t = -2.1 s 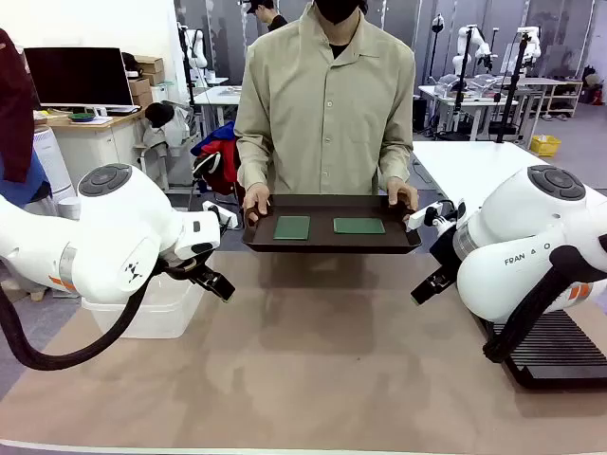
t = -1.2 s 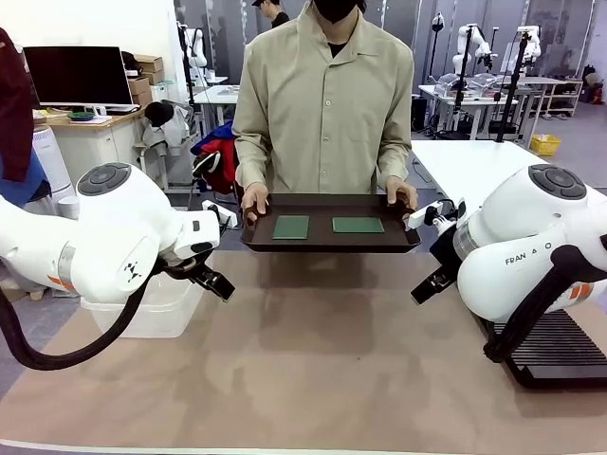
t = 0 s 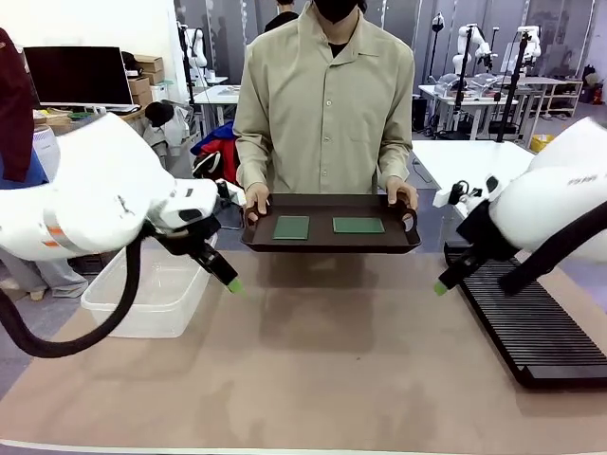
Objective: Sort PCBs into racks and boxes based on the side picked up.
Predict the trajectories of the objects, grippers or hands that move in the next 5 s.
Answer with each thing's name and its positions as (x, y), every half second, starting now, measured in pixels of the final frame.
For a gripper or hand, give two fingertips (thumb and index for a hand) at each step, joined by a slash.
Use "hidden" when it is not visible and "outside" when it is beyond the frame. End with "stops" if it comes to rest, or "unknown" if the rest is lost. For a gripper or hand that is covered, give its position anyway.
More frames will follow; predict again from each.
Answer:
hand on the right: (392, 204)/(405, 210) (391, 203)/(404, 210) (390, 203)/(403, 210) (390, 203)/(403, 209) (390, 203)/(403, 209) (390, 203)/(404, 209) (390, 203)/(404, 209) (390, 203)/(403, 209) (390, 203)/(403, 209) (390, 202)/(404, 208) (375, 203)/(387, 212)
robot's left gripper: (238, 289)/(216, 269) (208, 244)/(197, 222) (198, 226)/(187, 204) (200, 228)/(188, 206) (199, 228)/(188, 206) (192, 219)/(186, 194) (174, 191)/(170, 161) (176, 175)/(163, 150) stops
robot's right gripper: (461, 271)/(437, 289) (480, 224)/(469, 243) (486, 203)/(477, 223) (485, 207)/(476, 227) (486, 207)/(476, 227) (483, 194)/(481, 212) (485, 147)/(482, 164) (482, 130)/(475, 149) stops

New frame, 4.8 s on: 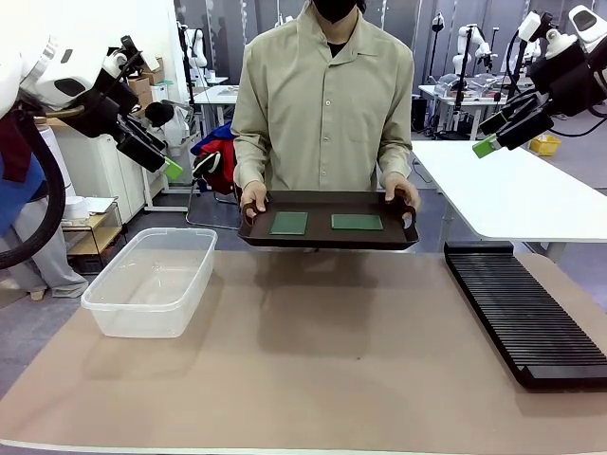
dark brown tray: (329, 221) (329, 213) (308, 213) (294, 215) (293, 218) (311, 221) (317, 222) stops
green circuit board: (357, 222) (355, 215) (388, 165) (412, 140) (419, 147) (421, 155) (423, 161) (425, 163) (426, 163) stops
green circuit board: (289, 223) (290, 216) (272, 214) (259, 215) (259, 218) (275, 220) (280, 222) stops
hand on the left: (263, 210)/(253, 216) (263, 205)/(253, 210) (248, 202)/(237, 207) (237, 202)/(226, 207) (237, 205)/(226, 210) (252, 207)/(241, 213) (256, 209)/(246, 215) stops
hand on the right: (388, 200)/(403, 207) (357, 207)/(362, 221) (388, 160)/(395, 170) (406, 135)/(414, 144) (406, 141)/(414, 150) (409, 148)/(418, 157) (410, 153)/(421, 161) (412, 155)/(423, 162) (413, 155)/(424, 161) stops
robot's right gripper: (484, 130)/(478, 149) (484, 130)/(478, 149) (484, 130)/(478, 149) (484, 130)/(478, 149) (484, 130)/(478, 149) (484, 130)/(478, 149) (484, 130)/(478, 149) (484, 130)/(478, 149) (492, 129)/(484, 142) (509, 140)/(496, 130) (520, 140)/(507, 116)

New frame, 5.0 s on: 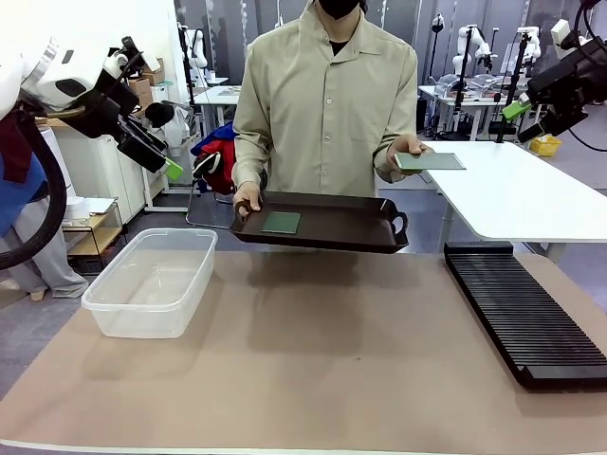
robot's right gripper: (520, 140)/(507, 116) (514, 137)/(501, 113) (514, 143)/(499, 117) (506, 151)/(491, 115) (489, 167)/(478, 129) (468, 176)/(469, 137) (459, 174)/(463, 135) (454, 178)/(458, 139) (438, 178)/(442, 152) (436, 169)/(439, 156) (439, 160)/(440, 154)

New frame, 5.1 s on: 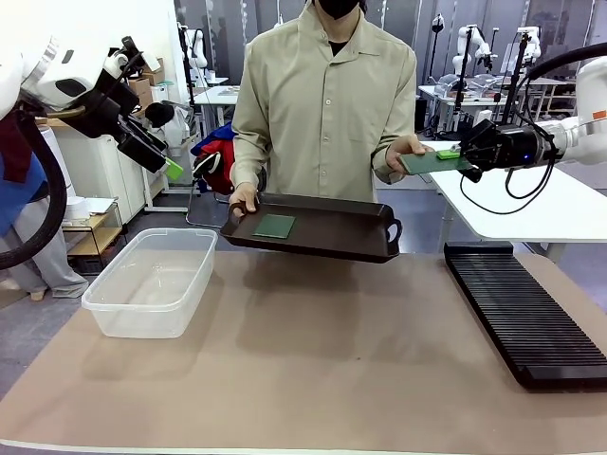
dark brown tray: (311, 228) (312, 227) (311, 228) (310, 225) (301, 218) (302, 213) (322, 212) (326, 213) stops
green circuit board: (436, 162) (437, 161) (437, 162) (437, 162) (437, 162) (439, 160) (469, 155) (502, 154) (504, 153) (504, 155) (516, 166)
green circuit board: (274, 227) (275, 227) (274, 227) (273, 224) (263, 219) (263, 215) (282, 214) (286, 216) stops
hand on the left: (252, 211)/(241, 216) (253, 211)/(242, 216) (253, 211)/(242, 216) (251, 209)/(240, 214) (240, 206)/(228, 211) (237, 203)/(226, 208) (254, 203)/(245, 209) (259, 205)/(249, 210) stops
hand on the right: (421, 154)/(428, 160) (422, 152)/(429, 159) (422, 153)/(428, 160) (402, 188)/(411, 211) (378, 201)/(388, 219) (372, 196)/(381, 208) (386, 194)/(398, 208) stops
robot's right gripper: (440, 157)/(441, 154) (442, 156)/(442, 155) (442, 156)/(442, 155) (442, 156)/(442, 155) (442, 156)/(442, 155) (443, 154)/(443, 153) (476, 146)/(477, 146) (509, 144)/(509, 144) (509, 144)/(510, 144) (511, 147)/(511, 147) (526, 150)/(527, 150)

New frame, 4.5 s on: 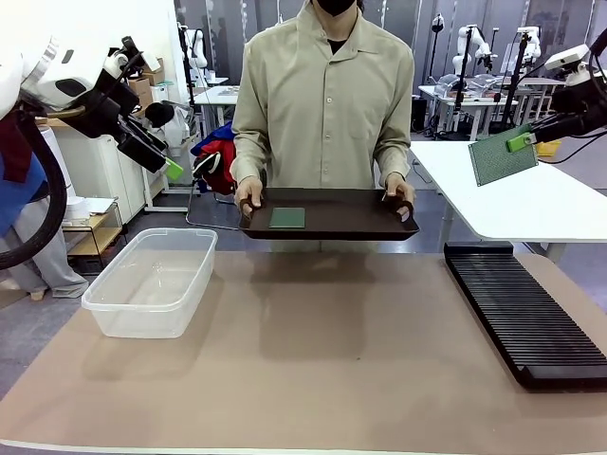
green circuit board: (504, 155) (516, 166) (529, 177) (532, 184) (536, 191) (529, 201) (518, 220) (522, 232) (518, 238) (517, 251) (516, 256)
robot's right gripper: (511, 147)/(511, 147) (526, 150)/(527, 150) (535, 171)/(536, 172) (544, 187)/(545, 187) (544, 187)/(544, 187) (533, 195)/(534, 195) (523, 213)/(524, 214) (527, 227)/(527, 228) (524, 232)/(525, 233) (522, 243)/(523, 244) (521, 252)/(522, 252)

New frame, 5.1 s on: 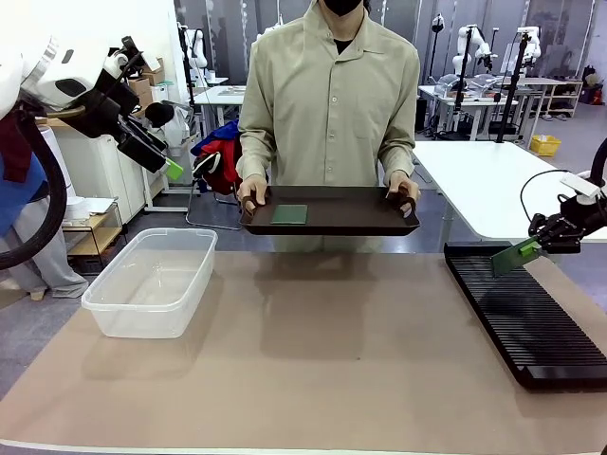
green circuit board: (516, 257) (510, 259) (505, 261) (501, 262) (498, 262) (498, 261) (503, 260) (503, 262) (502, 263) stops
robot's right gripper: (520, 251)/(521, 252) (514, 255)/(514, 256) (510, 256)/(510, 256) (506, 256)/(506, 256) (502, 256)/(503, 256) (504, 256)/(504, 256) (509, 254)/(509, 254) (508, 257)/(508, 257) (507, 257)/(508, 257) (506, 259)/(506, 260) (506, 262)/(506, 262)

